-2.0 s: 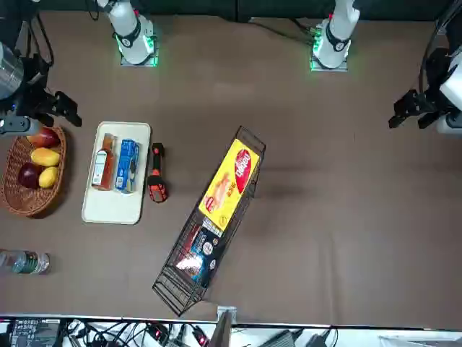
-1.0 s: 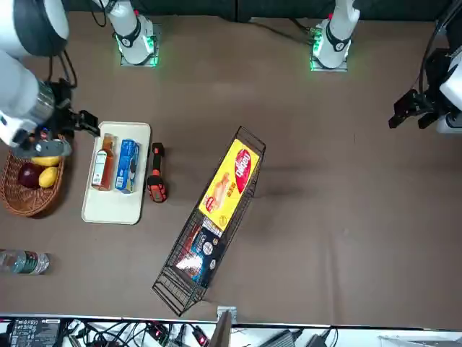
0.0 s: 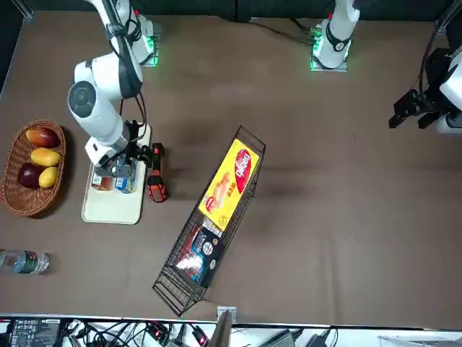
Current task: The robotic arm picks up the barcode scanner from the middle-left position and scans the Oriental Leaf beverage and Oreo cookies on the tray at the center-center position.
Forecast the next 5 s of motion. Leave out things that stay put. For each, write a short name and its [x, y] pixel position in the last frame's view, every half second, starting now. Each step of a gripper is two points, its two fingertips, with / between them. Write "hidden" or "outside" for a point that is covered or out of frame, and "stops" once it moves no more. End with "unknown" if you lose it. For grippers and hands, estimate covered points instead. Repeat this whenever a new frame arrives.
red and black barcode scanner: [157, 175] [157, 175] [157, 175] [157, 175] [157, 175] [157, 175] [156, 175] [156, 175] [145, 171] [121, 160] [105, 156]
left gripper: [153, 164]/[135, 163] [159, 167]/[141, 166] [164, 169]/[147, 169] [166, 172]/[149, 171] [166, 172]/[149, 171] [165, 171]/[150, 171] [162, 171]/[152, 170] [161, 171]/[152, 170] [151, 164]/[141, 163] [127, 152]/[116, 151] [112, 149]/[100, 148]

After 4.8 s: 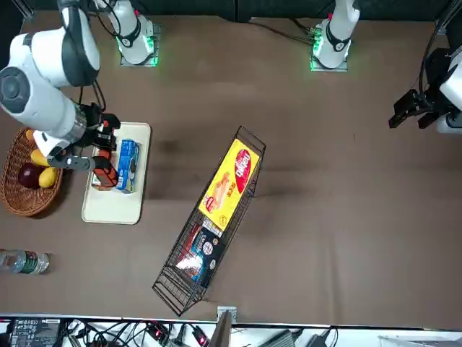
red and black barcode scanner: [106, 155] [104, 157] [107, 160] [111, 163] [112, 163] [103, 161] [87, 159] [86, 160] [84, 162] [85, 160] [99, 162]
left gripper: [113, 147]/[101, 147] [110, 150]/[99, 149] [113, 154]/[102, 154] [117, 158]/[106, 157] [118, 158]/[107, 157] [109, 156]/[98, 155] [94, 154]/[82, 153] [92, 155]/[80, 154] [90, 156]/[78, 156] [91, 155]/[79, 154] [105, 155]/[93, 155]

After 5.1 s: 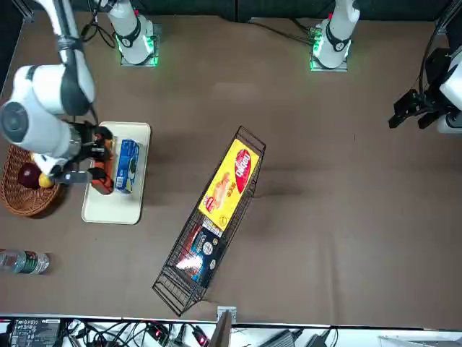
red and black barcode scanner: [102, 162] [136, 159] [150, 168] [156, 171] [158, 173] stops
left gripper: [108, 155]/[96, 155] [142, 152]/[131, 151] [156, 162]/[146, 161] [162, 166]/[153, 166] [164, 168]/[154, 167] [165, 169]/[156, 168] [163, 168]/[150, 167] [160, 166]/[143, 165] [136, 159]/[114, 158] [103, 147]/[77, 147] [85, 137]/[58, 137]

